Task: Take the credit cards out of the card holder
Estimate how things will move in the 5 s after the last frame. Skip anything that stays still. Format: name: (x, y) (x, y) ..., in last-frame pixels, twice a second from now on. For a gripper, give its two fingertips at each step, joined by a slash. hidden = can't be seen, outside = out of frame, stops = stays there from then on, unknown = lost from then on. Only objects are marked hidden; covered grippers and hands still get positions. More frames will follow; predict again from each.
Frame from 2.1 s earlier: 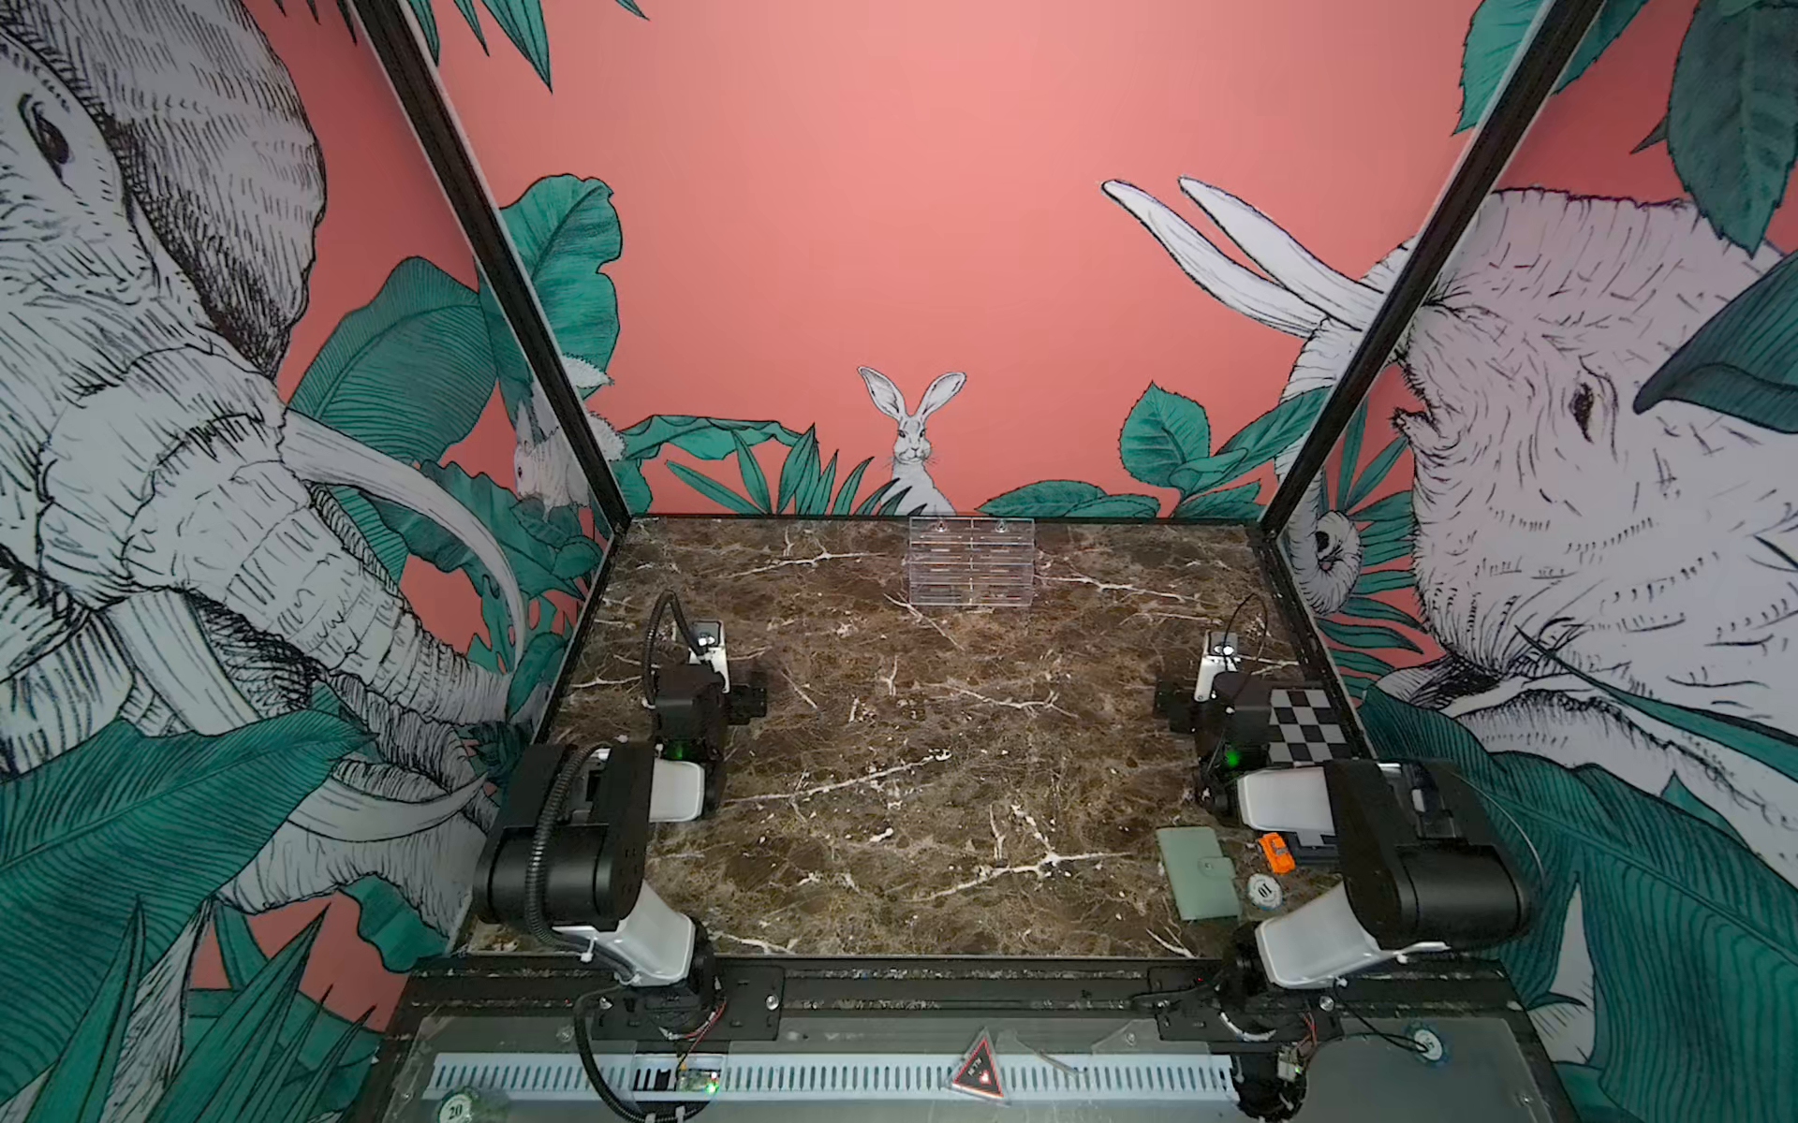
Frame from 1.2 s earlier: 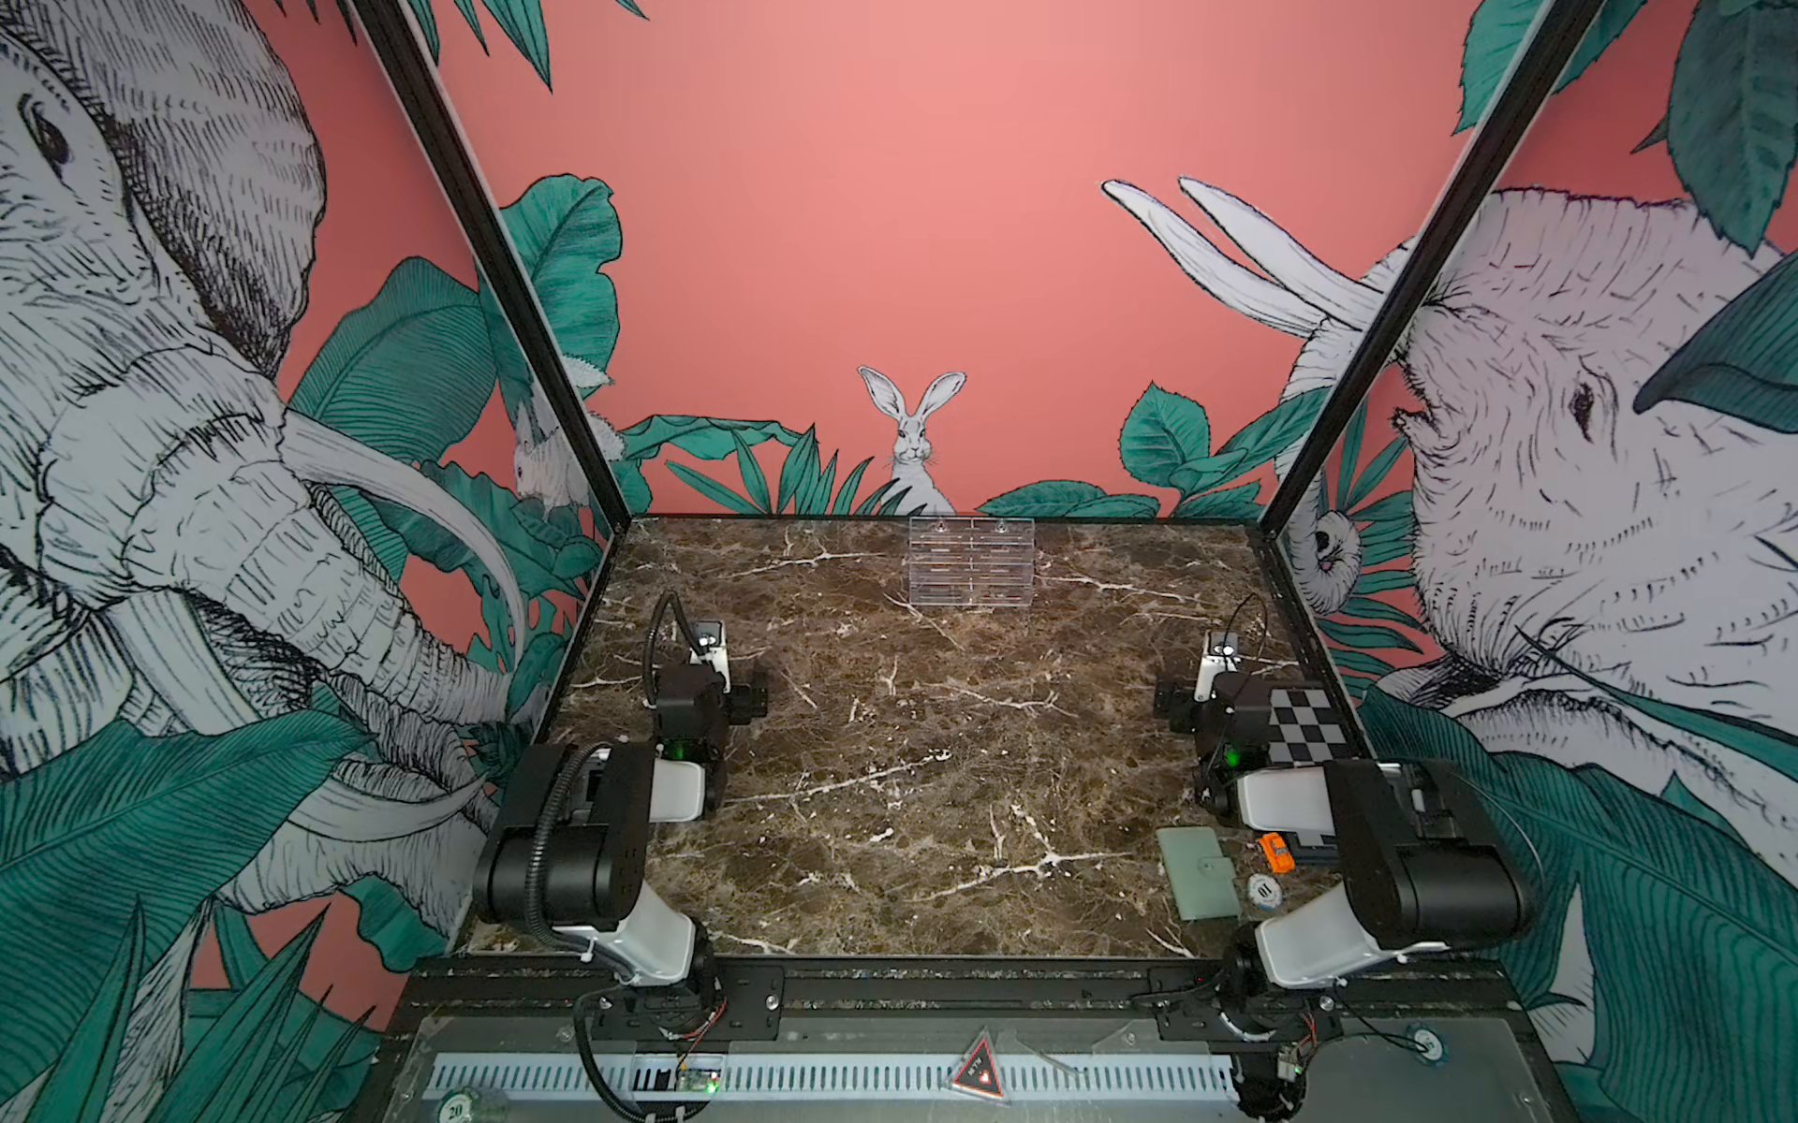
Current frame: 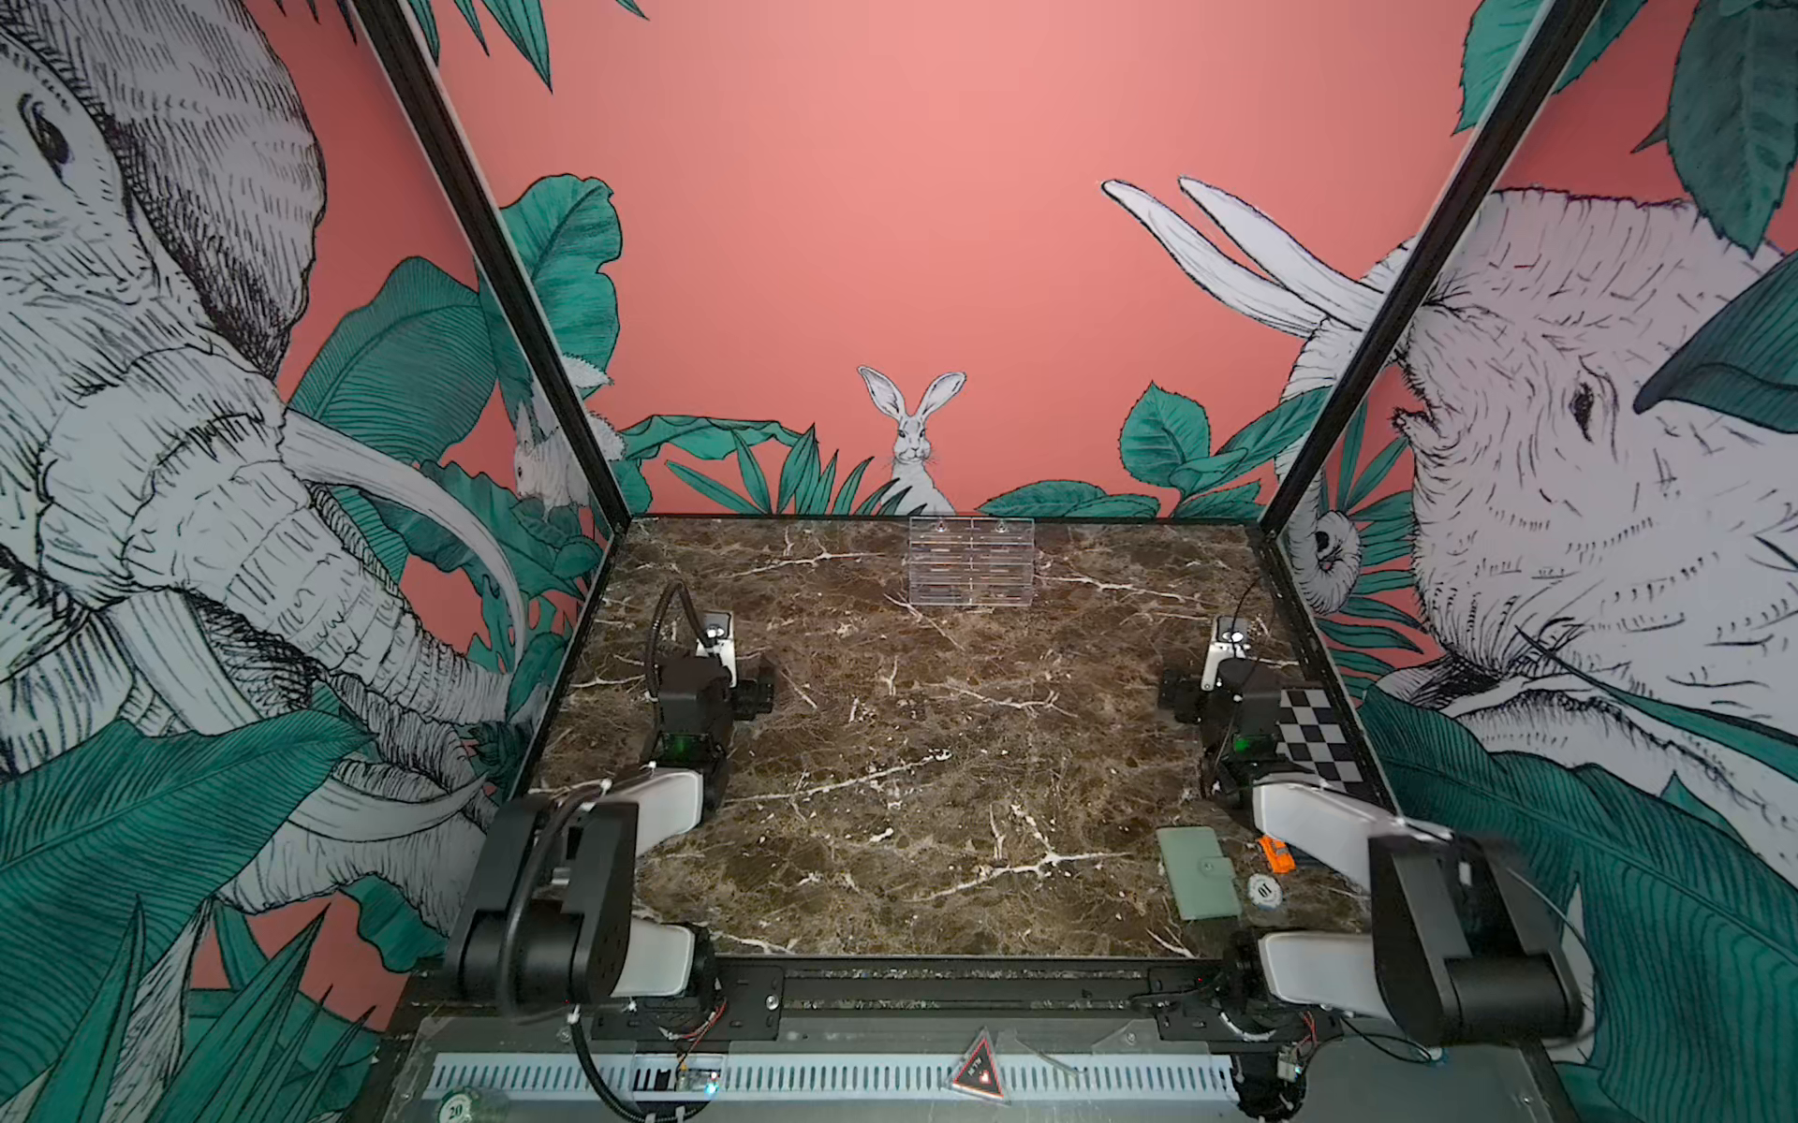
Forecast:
green card holder: (1200, 873) (1200, 873) (1200, 873) (1200, 873) (1200, 873) (1200, 873) (1200, 873) (1200, 873) (1198, 872) (1169, 858) (1125, 839)
robot's left gripper: (694, 650)/(762, 655) (752, 642)/(811, 634) (810, 673)/(856, 661) (824, 695)/(869, 680) (832, 700)/(878, 684) (842, 700)/(888, 684) (862, 699)/(903, 684) stops
robot's right gripper: (1175, 656)/(1245, 665) (1169, 679)/(1236, 701) (1120, 780)/(1191, 792) (1130, 851)/(1187, 861) (1148, 878)/(1193, 886) (1143, 873)/(1189, 882) (1145, 854)/(1203, 877) (1146, 834)/(1202, 870) (1142, 848)/(1195, 887) (1091, 826)/(1143, 861) (1072, 807)/(1122, 842)

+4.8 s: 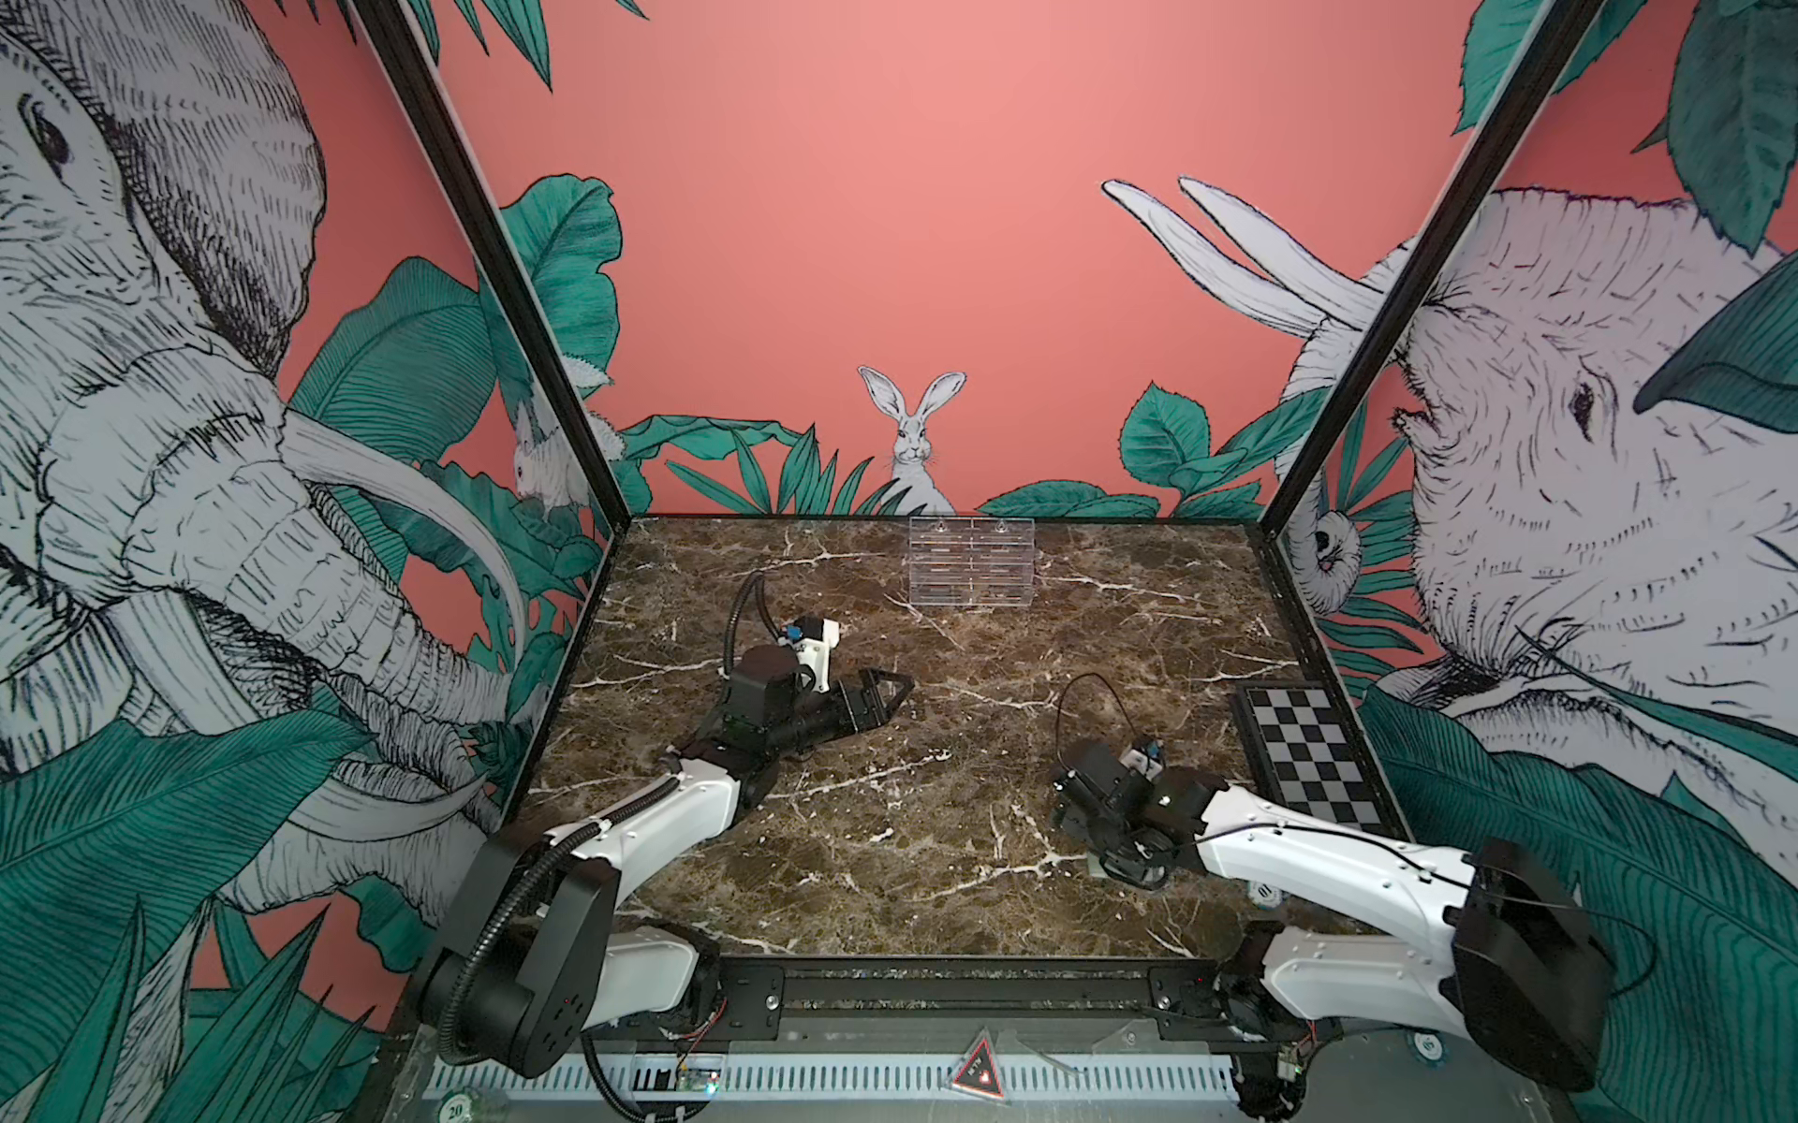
green card holder: (1127, 839) (1124, 839) (1096, 839) (1096, 844) (1089, 841) (1072, 799) (1056, 778) (1049, 772) (1040, 780) (1030, 789) (1024, 790)
robot's left gripper: (872, 697)/(912, 684) (877, 701)/(917, 688) (876, 703)/(917, 690) (879, 706)/(920, 694) (887, 712)/(929, 701) (932, 717)/(971, 704) (1003, 737)/(1034, 724) (1026, 750)/(1038, 745) (1023, 754)/(1026, 753) stops
robot's right gripper: (1062, 808)/(1111, 842) (1077, 822)/(1132, 848) (1079, 844)/(1126, 855) (1089, 851)/(1119, 858) (1097, 850)/(1103, 852) (1067, 822)/(1068, 822) (1041, 806)/(1042, 806) (1037, 805)/(1037, 805) (1034, 796)/(1091, 797) (1036, 801)/(1079, 803) (1029, 793)/(1065, 796)

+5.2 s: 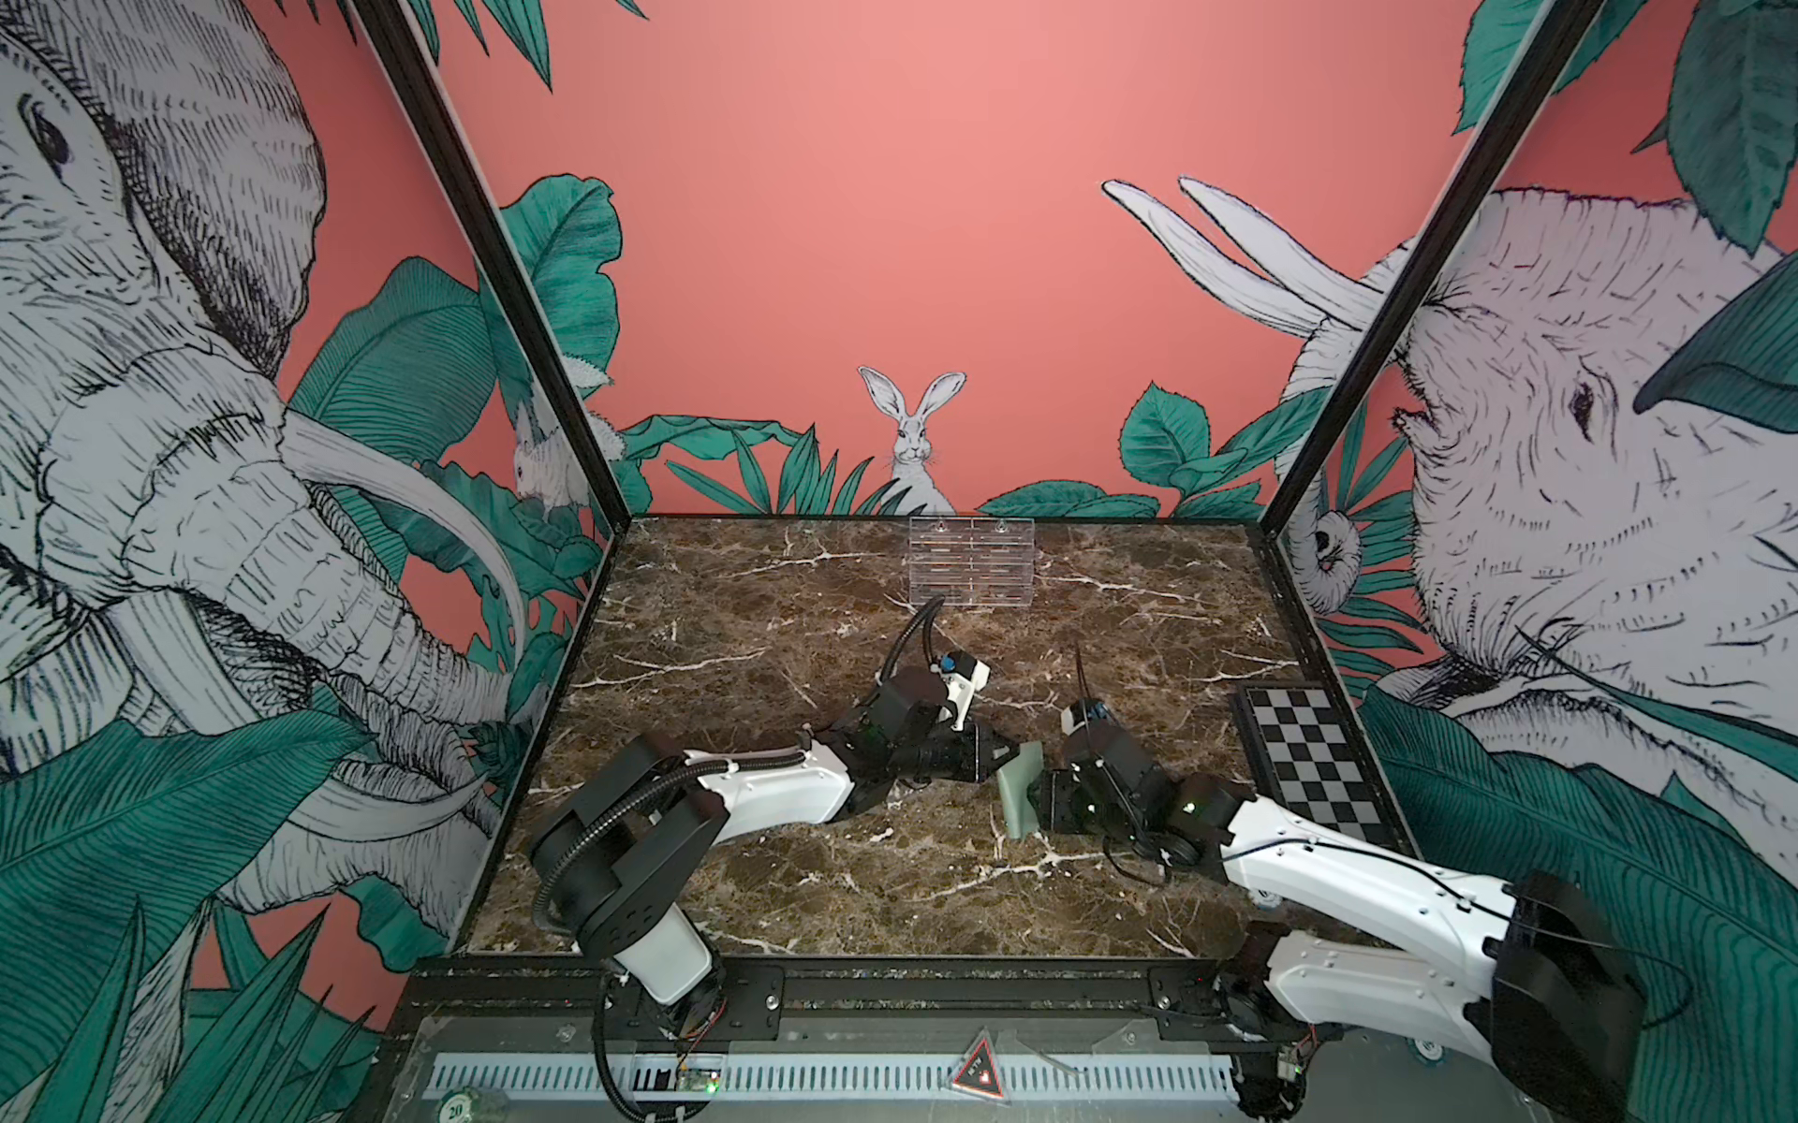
green card holder: (1023, 789) (1020, 789) (1017, 789) (1016, 789) (1014, 790) (1013, 797) (1011, 803) (1008, 808) (1006, 803) (982, 803) (966, 814)
robot's left gripper: (1016, 752)/(1020, 752) (1013, 752)/(1017, 753) (1011, 754)/(1015, 754) (1009, 755)/(1012, 756) (1005, 756)/(1008, 757) (1004, 765)/(1007, 765) (1001, 770)/(1004, 770) (979, 764)/(1015, 769) (943, 735)/(990, 736) (906, 746)/(955, 739) (895, 753)/(944, 746)
robot's right gripper: (1030, 790)/(1060, 793) (1031, 789)/(1049, 790) (1032, 788)/(1040, 788) (1033, 788)/(1034, 788) (1033, 788)/(1034, 788) (1053, 789)/(1053, 789) (1055, 792)/(1055, 792) (1055, 791)/(1055, 791) (1037, 779)/(1037, 779) (992, 773)/(992, 773) (1003, 764)/(1003, 764)

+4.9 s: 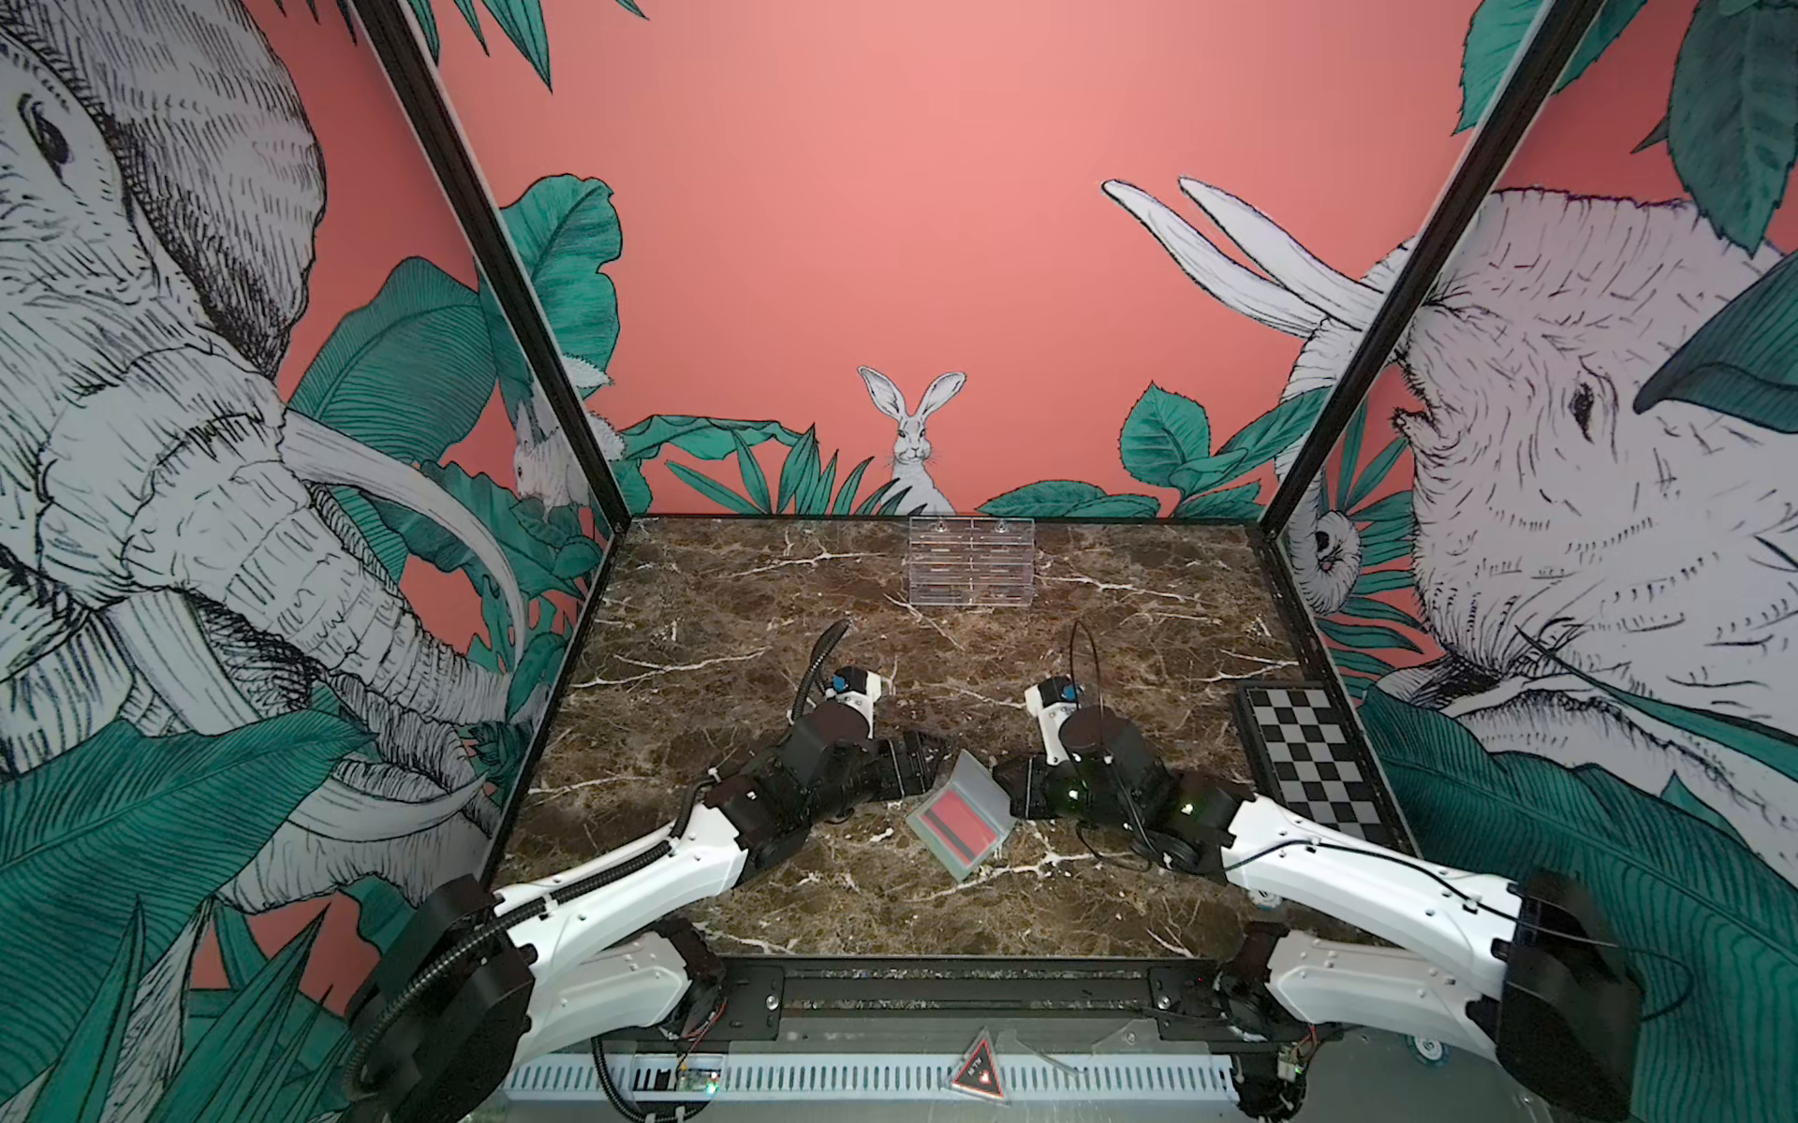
robot's left gripper: (895, 753)/(944, 745) (906, 770)/(950, 763) (903, 814)/(943, 804) (906, 817)/(945, 806) (904, 820)/(943, 809) (905, 827)/(942, 814) (917, 826)/(946, 814) (927, 820)/(945, 813) (935, 806)/(953, 799) (930, 814)/(951, 807) (924, 831)/(951, 823)
robot's right gripper: (994, 771)/(994, 771) (1039, 776)/(1039, 776) (1061, 800)/(1062, 800) (1065, 769)/(1109, 785) (1019, 770)/(1030, 771) (1011, 792)/(1011, 792) (1026, 813)/(1027, 813) stops

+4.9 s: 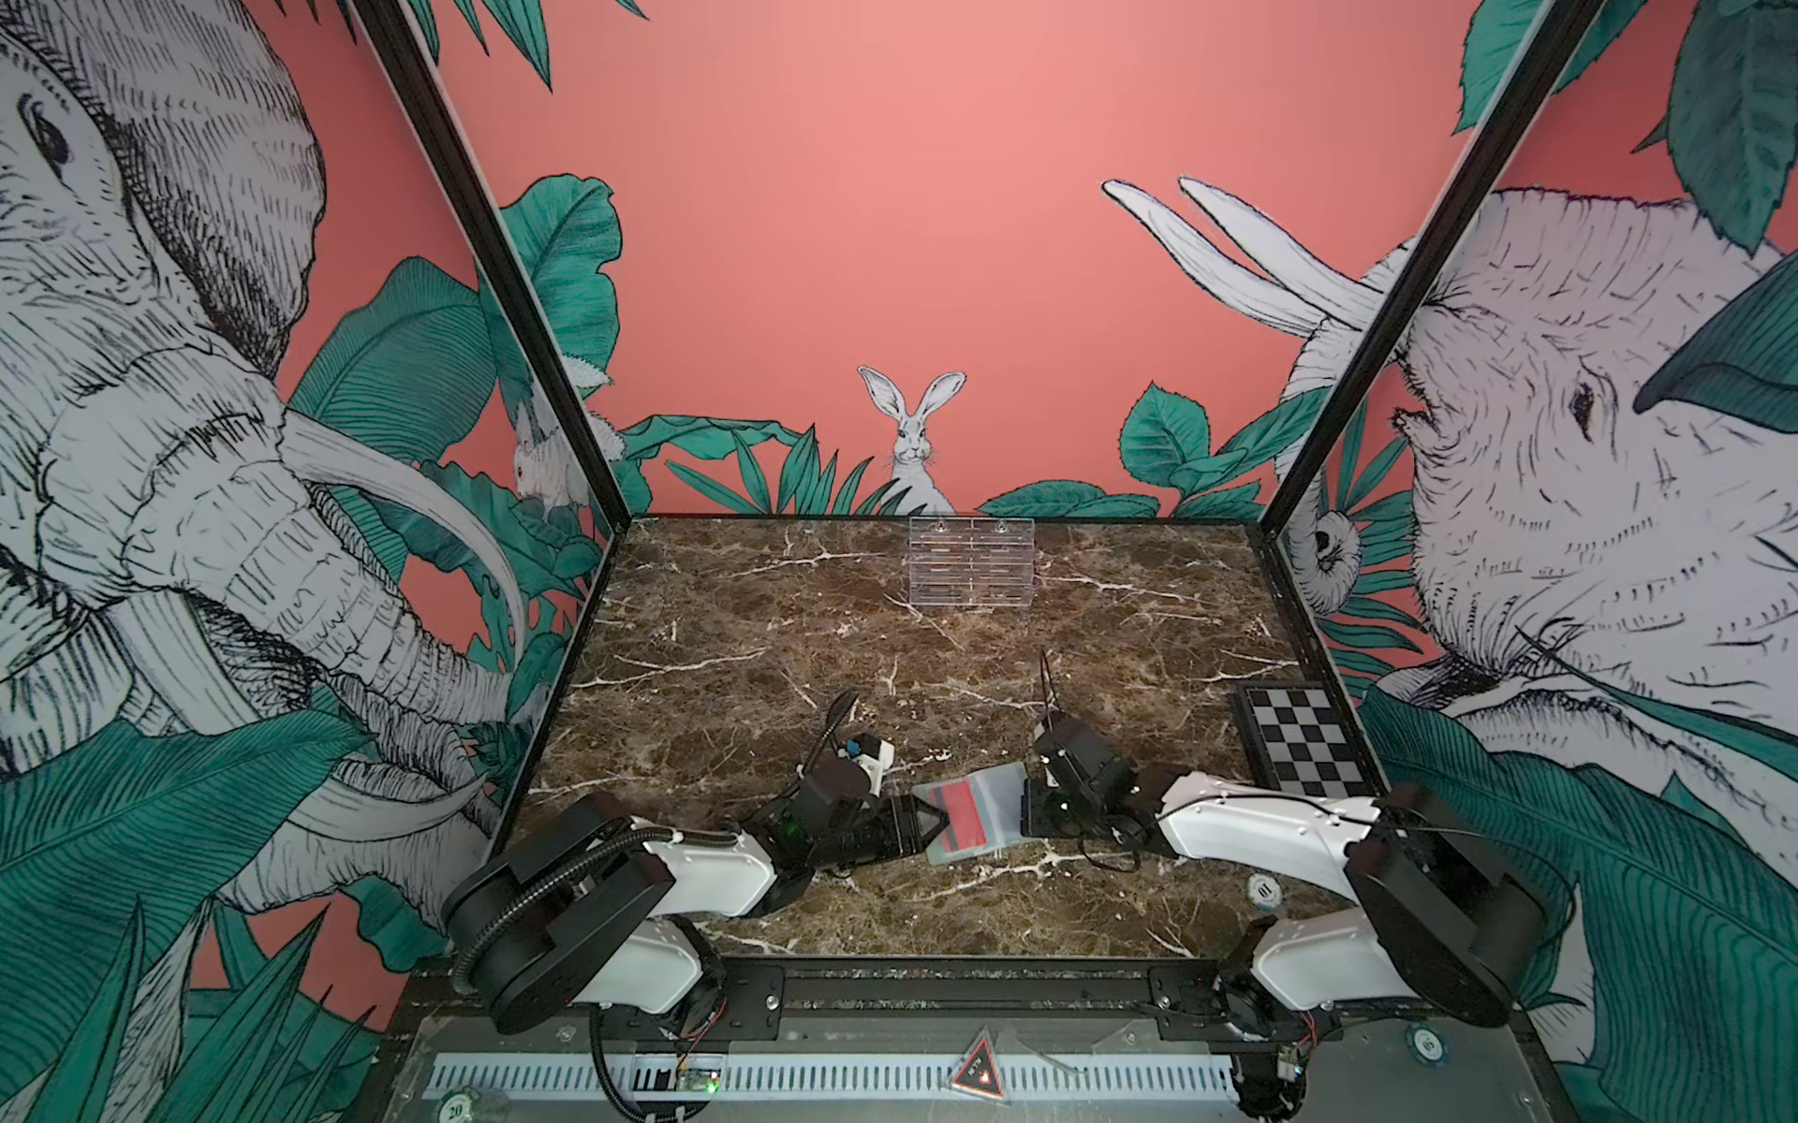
robot's right gripper: (1024, 811)/(1024, 811) (1024, 811)/(1024, 811) (1024, 811)/(1024, 811) (1023, 811)/(1024, 811) (1024, 812)/(1025, 812) (1011, 783)/(1065, 785) (952, 806)/(1012, 797) (950, 818)/(1010, 809) stops

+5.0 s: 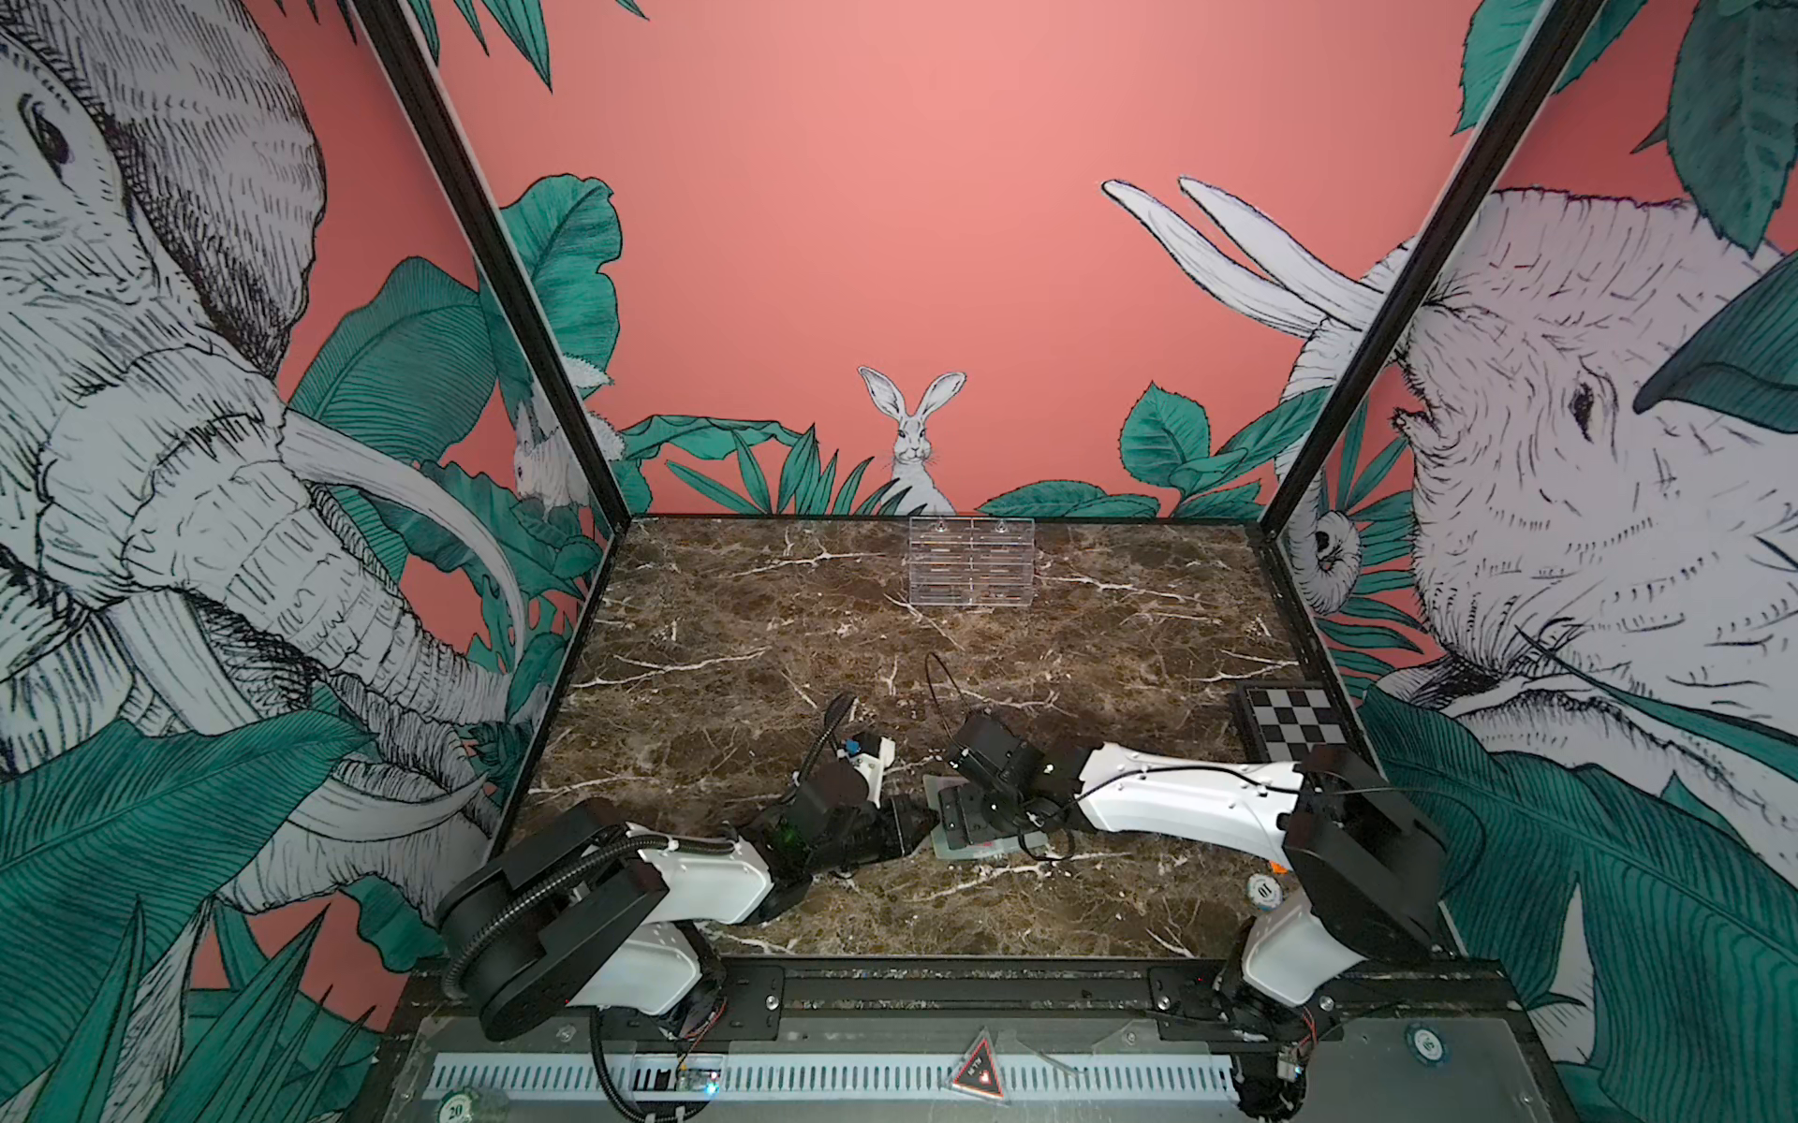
robot's left gripper: (939, 820)/(939, 820) (940, 820)/(940, 820) (941, 820)/(941, 820) (941, 820)/(941, 820) (941, 820)/(941, 820) (941, 820)/(941, 820) (942, 820)/(942, 820) (921, 819)/(948, 817) (937, 789)/(969, 786) (964, 819)/(985, 816) (973, 822)/(992, 818)
robot's right gripper: (946, 822)/(1004, 811) (949, 818)/(1008, 807) (950, 818)/(1009, 808) (949, 822)/(1007, 812) (957, 822)/(1015, 813) (968, 814)/(1025, 808) (992, 808)/(1049, 806) (1020, 800)/(1079, 801) (1015, 790)/(1050, 793) (1029, 806)/(1029, 806) (1032, 816)/(1033, 817)

